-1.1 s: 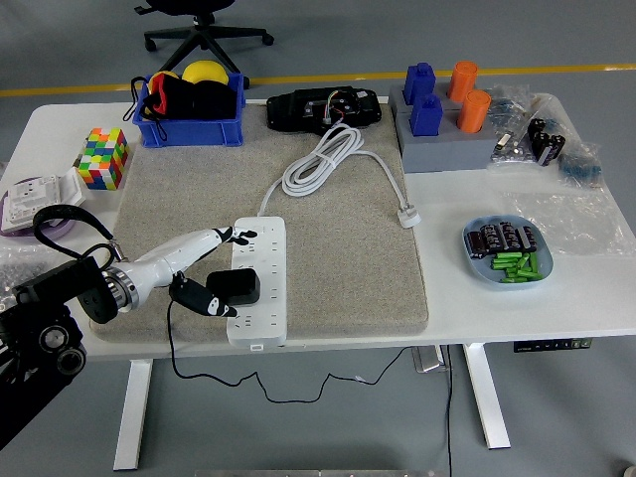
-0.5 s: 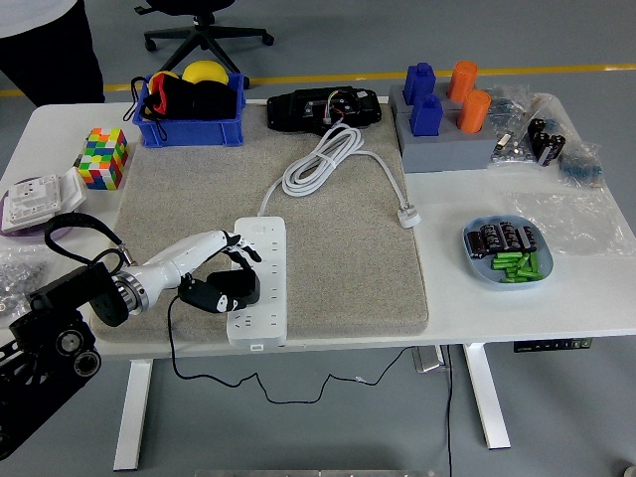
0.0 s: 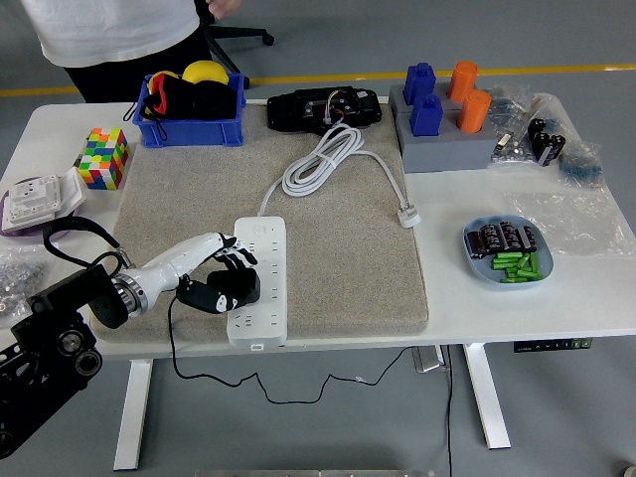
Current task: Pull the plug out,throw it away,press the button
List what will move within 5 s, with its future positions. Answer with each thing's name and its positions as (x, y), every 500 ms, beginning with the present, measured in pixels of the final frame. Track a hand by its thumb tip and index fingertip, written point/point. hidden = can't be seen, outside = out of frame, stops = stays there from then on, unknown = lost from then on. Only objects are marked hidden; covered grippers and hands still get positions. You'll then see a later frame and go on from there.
black power adapter plug: (234, 286) (236, 283) (212, 241) (186, 237) (179, 250) (171, 249) (171, 249) hidden hidden hidden (171, 249)
white and black robot hand: (236, 303)/(255, 263) (238, 297)/(255, 260) (215, 255)/(229, 217) (192, 245)/(201, 206) (202, 246)/(208, 198) (227, 235)/(233, 195) (241, 221)/(258, 216) (247, 220)/(263, 225) (245, 223)/(260, 229) (243, 220)/(259, 227) (233, 197)/(248, 198)
human hand with wristwatch on the right: (209, 3)/(215, 17) (228, 191)/(280, 213) (232, 229)/(294, 256) (241, 218)/(292, 246) (253, 215)/(291, 238) (253, 215)/(290, 238) (253, 214)/(290, 238) (253, 214)/(290, 238) (252, 215)/(290, 238) (253, 215)/(290, 238) (234, 182)/(267, 202)
human hand on the left: outside outside (86, 13)/(72, 21) (78, 26)/(64, 35) (83, 33)/(68, 41) (87, 37)/(76, 44) (89, 38)/(78, 46) (90, 40)/(79, 49) (90, 40)/(79, 51) (93, 41)/(82, 51) (93, 35)/(84, 44)

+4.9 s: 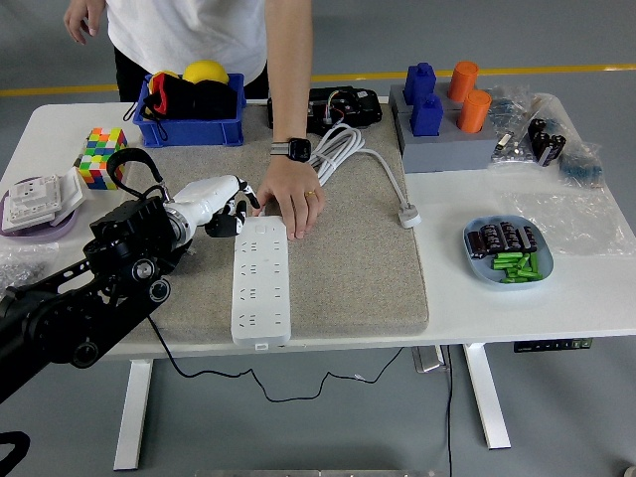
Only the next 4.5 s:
white and black robot hand: (242, 203)/(258, 207) (196, 175)/(208, 164) (134, 176)/(122, 145) (98, 166)/(78, 133) (92, 161)/(72, 129) (91, 168)/(71, 137) (89, 174)/(71, 144) (87, 171)/(70, 140) (87, 167)/(70, 136) (88, 166)/(70, 135)
human hand with wristwatch on the right: (253, 215)/(291, 238) (157, 50)/(170, 55) outside outside outside outside outside outside outside outside

